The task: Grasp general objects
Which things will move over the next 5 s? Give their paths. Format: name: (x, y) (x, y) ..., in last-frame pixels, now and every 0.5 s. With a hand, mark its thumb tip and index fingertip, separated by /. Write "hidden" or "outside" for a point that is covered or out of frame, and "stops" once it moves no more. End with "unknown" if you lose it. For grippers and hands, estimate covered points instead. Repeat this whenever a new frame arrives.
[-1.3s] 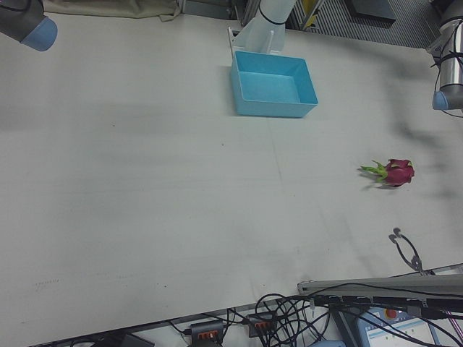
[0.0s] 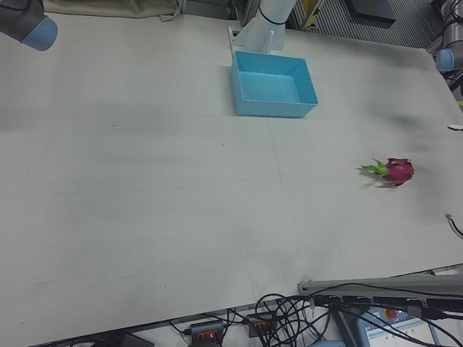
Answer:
five-fingered robot hand: (448, 127)/(462, 168) (428, 132)/(455, 174) (405, 139)/(434, 181) (390, 147)/(416, 189) (389, 152)/(415, 194) (386, 151)/(413, 194) (383, 150)/(410, 193) (380, 151)/(407, 194) (377, 153)/(404, 195) (374, 153)/(402, 194) (375, 154)/(401, 190)

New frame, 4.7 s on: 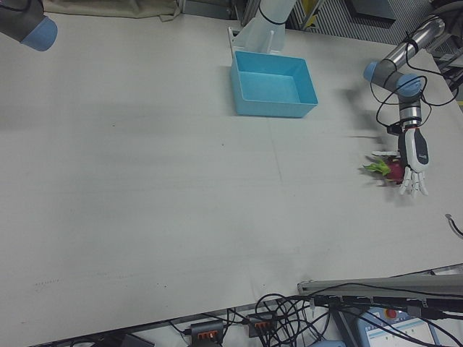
pink dragon fruit: (392, 170) (393, 168) (394, 166) (390, 160) (378, 147) (365, 134) (348, 115) (328, 94) (307, 72) (288, 56) (273, 63)
five-fingered robot hand: (373, 153)/(402, 194) (377, 155)/(400, 187) (381, 158)/(399, 180) (380, 153)/(392, 172) (370, 137)/(375, 160) (360, 121)/(359, 149) (352, 103)/(335, 131) (334, 83)/(314, 108) (315, 62)/(293, 84) (298, 43)/(275, 65) (296, 35)/(268, 68)

